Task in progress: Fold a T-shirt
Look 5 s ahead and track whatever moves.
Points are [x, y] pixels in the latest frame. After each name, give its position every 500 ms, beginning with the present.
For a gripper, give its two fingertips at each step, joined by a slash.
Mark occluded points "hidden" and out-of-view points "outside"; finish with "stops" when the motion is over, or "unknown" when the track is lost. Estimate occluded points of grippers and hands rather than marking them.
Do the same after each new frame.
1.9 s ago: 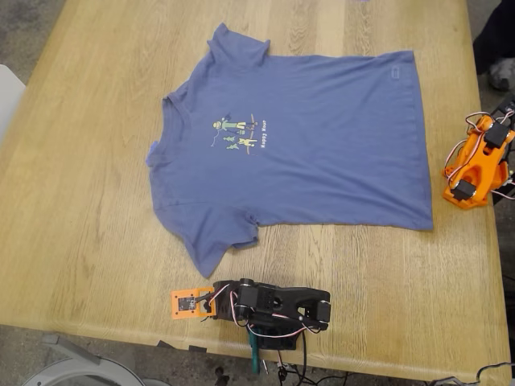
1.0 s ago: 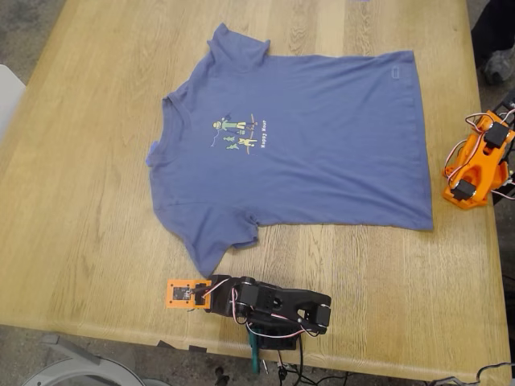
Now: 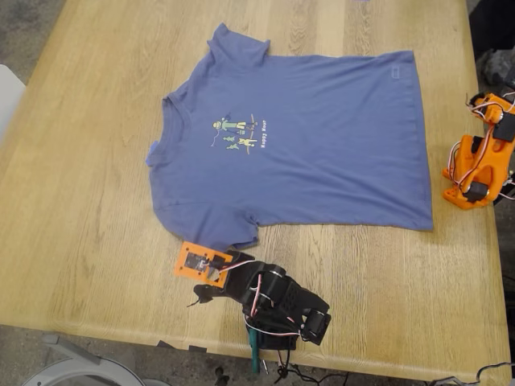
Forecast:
left gripper: [197, 300]/[208, 269] [187, 300]/[193, 248] [170, 246]/[190, 204] [169, 220]/[197, 185] [164, 200]/[197, 171] [153, 191]/[187, 165] [152, 191]/[185, 168] [151, 191]/[183, 170] [149, 187]/[162, 177] [151, 183]/[157, 178] [154, 181]/[159, 177]
right gripper: [470, 104]/[476, 108] [455, 85]/[462, 88] [435, 88]/[441, 89] [405, 107]/[411, 109] [371, 125]/[376, 126] [335, 138]/[340, 139] [319, 146]/[325, 147] [310, 154]/[315, 154] [310, 161]/[316, 158] [309, 175]/[317, 162] [311, 183]/[319, 158]

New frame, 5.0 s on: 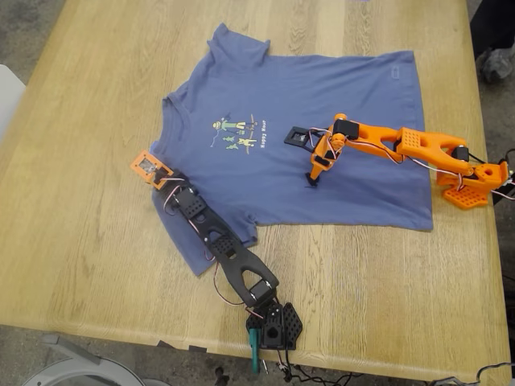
blue T-shirt: [284, 143] [282, 142] [287, 140] [307, 127] [326, 114] [331, 117] stops
left gripper: [154, 181]/[159, 177] [164, 178]/[170, 174] [192, 158]/[199, 154] [263, 147]/[270, 146] [334, 136]/[341, 138] [365, 159]/[372, 162] [374, 170]/[382, 174] [367, 167]/[384, 175] [358, 163]/[384, 175] [355, 161]/[380, 174] [356, 163]/[370, 171]
right gripper: [311, 183]/[319, 158] [299, 177]/[307, 165] [299, 167]/[303, 164] [308, 141]/[312, 138] [316, 115]/[320, 112] [317, 110]/[321, 108] [318, 111]/[322, 108] [319, 112]/[323, 110] stops

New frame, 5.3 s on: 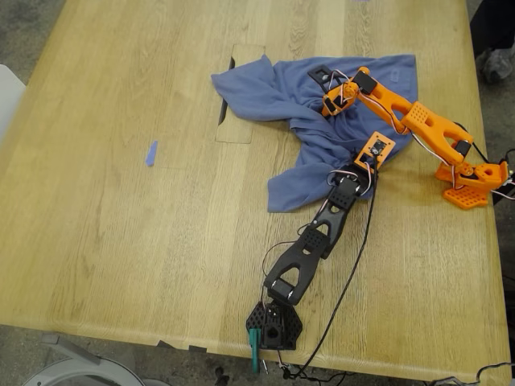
blue T-shirt: [327, 118] [320, 116] [313, 114] [306, 110] [302, 104] [303, 96] [311, 88] [320, 76] [341, 72] [373, 69] [413, 71]
left gripper: [356, 164]/[365, 169] [346, 154]/[353, 158] [335, 145]/[342, 148] [323, 123]/[331, 125] [311, 106]/[319, 108] [298, 87]/[308, 88] [281, 72]/[292, 72] [283, 68]/[295, 68] [293, 67]/[306, 67] [312, 68]/[325, 70] [351, 78]/[364, 82]
right gripper: [323, 114]/[327, 112] [320, 105]/[323, 101] [317, 95]/[320, 91] [317, 76]/[319, 72] [324, 55]/[326, 50] [329, 29]/[332, 24] [347, 5]/[350, 1] [362, 0]/[367, 0] outside outside outside

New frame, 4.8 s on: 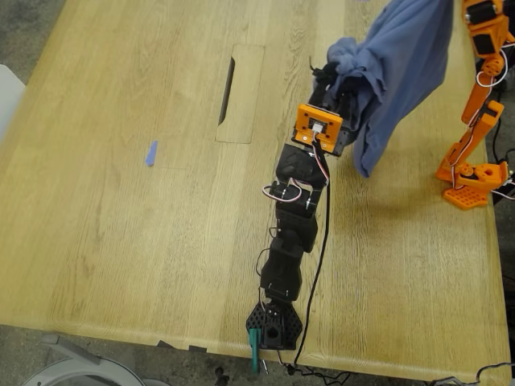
blue T-shirt: [391, 68] [445, 75] [462, 117] [386, 145] [365, 154] [357, 156] [348, 157] [339, 158] [328, 155] [323, 153] [327, 150]
left gripper: [323, 70]/[337, 72] [392, 89]/[405, 96] [404, 120]/[415, 130] [343, 127]/[353, 132] [314, 137]/[323, 140] [292, 142]/[301, 143] [269, 145]/[278, 145] [249, 146]/[258, 145] [237, 141]/[245, 138] [232, 146]/[241, 143] [245, 149]/[254, 147]
right gripper: outside outside outside [399, 51]/[402, 44] [377, 74]/[380, 68] [351, 82]/[353, 76] [324, 85]/[327, 80] [299, 88]/[302, 83] [275, 84]/[278, 78] [275, 78]/[278, 72] [285, 73]/[287, 67]

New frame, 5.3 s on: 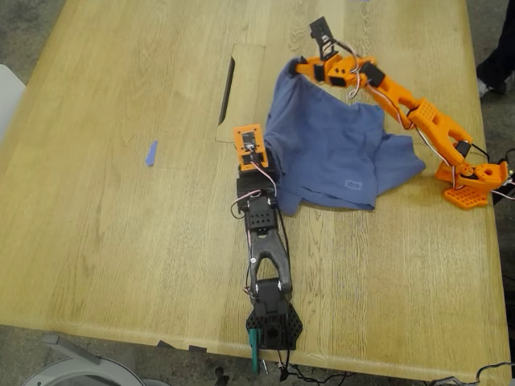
blue T-shirt: [330, 148] [347, 152] [352, 155] [353, 162] [353, 169] [354, 173] [354, 177] stops
left gripper: [253, 150]/[262, 149] [286, 154]/[295, 154] [308, 165]/[316, 166] [332, 176]/[341, 179] [357, 197]/[365, 201] [368, 219]/[376, 224] [370, 231]/[377, 238] [366, 234]/[380, 250] [361, 218]/[385, 244] [363, 197]/[390, 218] [353, 195]/[382, 211]
right gripper: [291, 70]/[293, 64] [323, 76]/[325, 71] [353, 89]/[352, 83] [382, 106]/[380, 100] [403, 129]/[400, 124] [411, 148]/[408, 142] [410, 154]/[408, 148] [406, 156]/[408, 150] [397, 149]/[404, 142] [385, 141]/[391, 135] [370, 154]/[374, 149]

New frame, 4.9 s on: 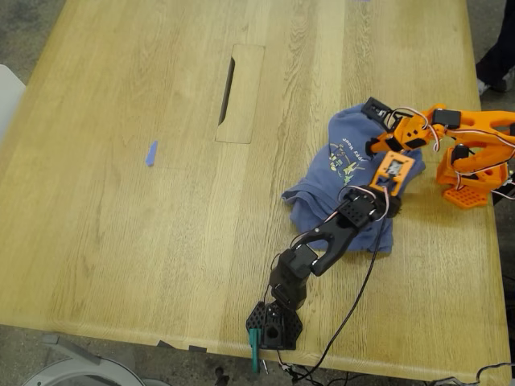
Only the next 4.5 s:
left gripper: [362, 191]/[391, 208] [322, 211]/[349, 222] [298, 220]/[323, 227] [303, 201]/[329, 208] [307, 192]/[331, 198] [284, 212]/[307, 211] [265, 225]/[286, 220] [262, 224]/[277, 218] [237, 250]/[247, 243] [207, 283]/[212, 276]
right gripper: [369, 152]/[373, 147] [376, 156]/[380, 152] [387, 141]/[390, 136] [370, 140]/[373, 135] [353, 154]/[356, 149] [363, 147]/[365, 142] [373, 130]/[375, 126] [366, 107]/[369, 102] [400, 107]/[404, 103] [445, 113]/[450, 110]

